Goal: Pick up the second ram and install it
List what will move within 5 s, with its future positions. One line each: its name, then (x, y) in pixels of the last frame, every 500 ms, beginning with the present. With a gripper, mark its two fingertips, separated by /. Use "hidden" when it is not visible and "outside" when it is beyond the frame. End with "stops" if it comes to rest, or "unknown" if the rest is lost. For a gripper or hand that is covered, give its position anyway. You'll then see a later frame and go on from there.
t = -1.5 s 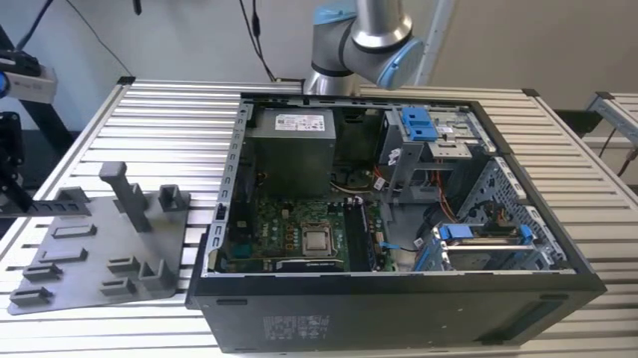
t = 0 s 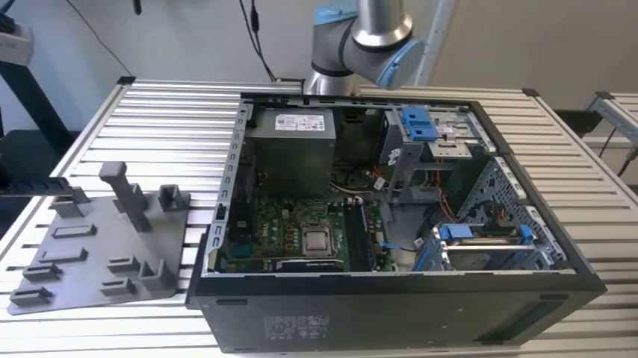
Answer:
RAM stick: (2, 186) (1, 185) (1, 184) (0, 183) (0, 181) (0, 177) (0, 174) (0, 170) (0, 170) (1, 170) (11, 170)
gripper: outside outside outside outside outside outside outside outside outside outside (3, 170)/(0, 173)

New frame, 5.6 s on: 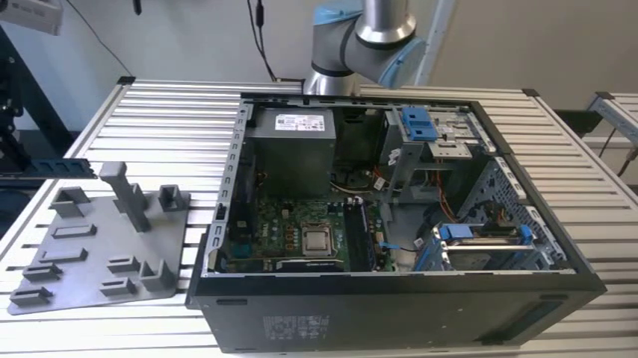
RAM stick: (23, 169) (22, 164) (26, 162) (33, 162) (40, 162) (48, 162) (55, 162) (62, 162) (69, 162) (76, 162) (82, 161)
gripper: (17, 169)/(15, 172) (12, 162)/(9, 165) (20, 162)/(17, 165) (28, 162)/(25, 165) (35, 162)/(33, 165) (42, 162)/(40, 165) (50, 162)/(48, 165) (58, 162)/(56, 165) (65, 162)/(63, 165) (71, 162)/(70, 164) (78, 162)/(76, 164)

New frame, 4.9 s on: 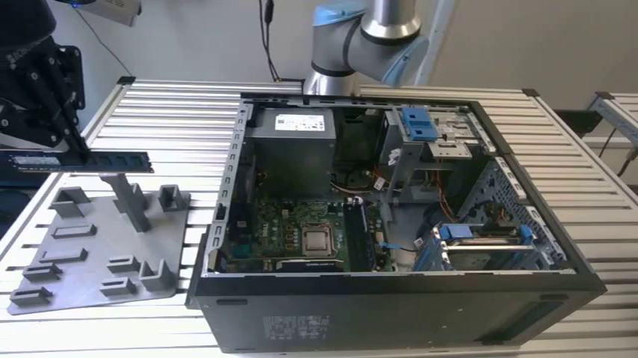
RAM stick: (81, 161) (87, 161) (93, 161) (100, 161) (107, 161) (116, 161) (126, 161) (137, 161) (148, 161) (160, 161) (171, 161)
gripper: (76, 162)/(75, 164) (83, 161)/(81, 164) (90, 161)/(88, 164) (97, 161)/(96, 164) (105, 161)/(103, 164) (113, 161)/(111, 164) (123, 161)/(122, 164) (136, 161)/(135, 164) (148, 161)/(147, 164) (161, 161)/(160, 163) (172, 161)/(171, 163)

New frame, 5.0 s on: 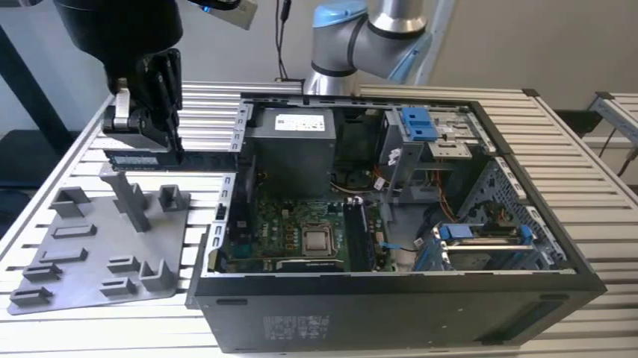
RAM stick: (171, 161) (182, 161) (193, 161) (204, 161) (216, 161) (229, 161) (240, 161) (251, 161) (262, 161) (271, 161) (281, 161)
gripper: (172, 161)/(171, 163) (183, 160)/(182, 163) (193, 160)/(193, 163) (204, 160)/(204, 163) (216, 160)/(215, 163) (228, 160)/(227, 163) (239, 160)/(239, 163) (249, 160)/(249, 163) (259, 160)/(259, 162) (270, 160)/(270, 162) (280, 159)/(280, 162)

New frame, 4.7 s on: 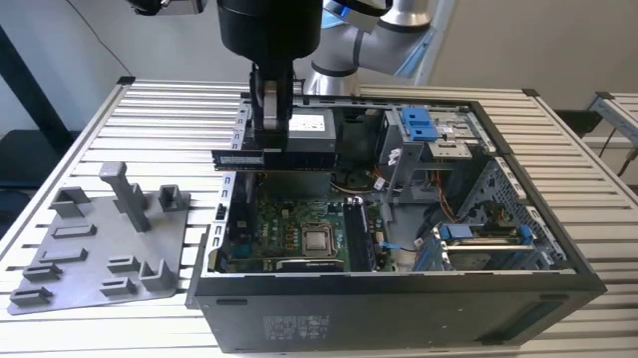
RAM stick: (275, 161) (285, 160) (296, 160) (306, 160) (316, 160) (325, 160) (335, 160) (344, 160) (355, 160) (364, 160) (371, 160)
gripper: (274, 159)/(274, 162) (284, 159)/(284, 162) (295, 159)/(295, 162) (305, 159)/(305, 162) (314, 159)/(315, 162) (324, 159)/(324, 162) (333, 159)/(334, 162) (342, 159)/(343, 161) (351, 159)/(352, 161) (360, 159)/(361, 161) (368, 159)/(369, 161)

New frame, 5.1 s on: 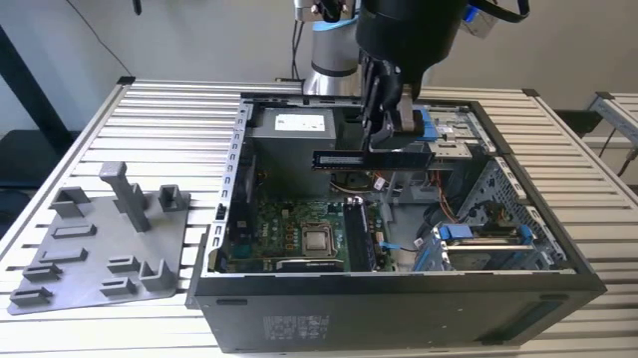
RAM stick: (373, 160) (380, 160) (388, 160) (395, 160) (399, 160) (404, 160) (405, 157) (403, 152) (401, 146) (399, 141) (397, 136)
gripper: (370, 159)/(371, 161) (378, 159)/(379, 161) (385, 158)/(386, 161) (393, 158)/(393, 161) (400, 158)/(401, 161) (403, 158)/(404, 161) (403, 157)/(404, 160) (401, 152)/(402, 155) (398, 144)/(399, 147) (396, 138)/(396, 140) (394, 134)/(395, 136)

